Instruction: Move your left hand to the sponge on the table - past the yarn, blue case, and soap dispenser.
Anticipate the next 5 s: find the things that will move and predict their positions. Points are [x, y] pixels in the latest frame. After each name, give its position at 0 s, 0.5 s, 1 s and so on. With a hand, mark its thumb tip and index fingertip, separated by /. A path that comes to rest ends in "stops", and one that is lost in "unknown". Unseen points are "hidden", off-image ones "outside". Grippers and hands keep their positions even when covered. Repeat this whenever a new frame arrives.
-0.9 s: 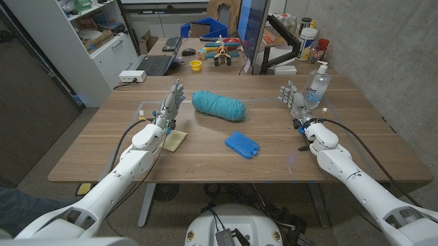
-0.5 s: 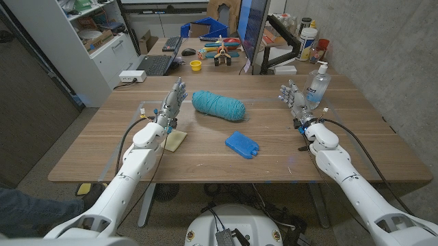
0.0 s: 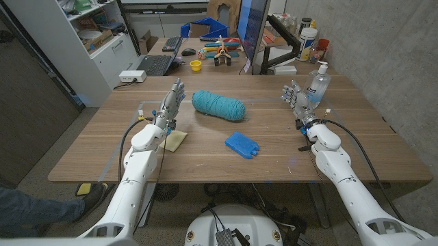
left robot hand: [179, 79]/[183, 84] [176, 79]/[180, 83] [174, 79]/[178, 83] [173, 79]/[177, 83] [172, 80]/[177, 82] [170, 82]/[175, 81] [169, 83]/[173, 82] [169, 85]/[172, 82] [171, 87]/[171, 83] [174, 90]/[171, 85] [176, 93]/[171, 87]
right robot hand: [293, 81]/[285, 87] [292, 82]/[284, 88] [292, 82]/[283, 88] [294, 81]/[284, 88] [296, 81]/[286, 87] [297, 81]/[287, 87] [299, 81]/[289, 86] [300, 81]/[290, 87] [302, 82]/[292, 87] stops

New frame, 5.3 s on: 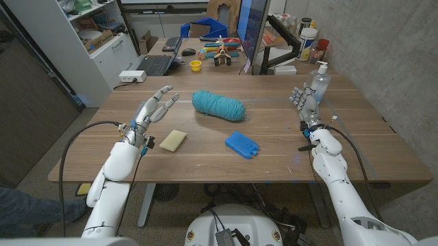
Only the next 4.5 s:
left robot hand: [178, 95]/[171, 87] [181, 99]/[173, 90] [182, 104]/[174, 94] [183, 108]/[174, 97] [184, 112]/[174, 99] [186, 117]/[176, 103] [187, 121]/[179, 109] [189, 126]/[180, 113] [189, 129]/[181, 117] [190, 131]/[182, 120]

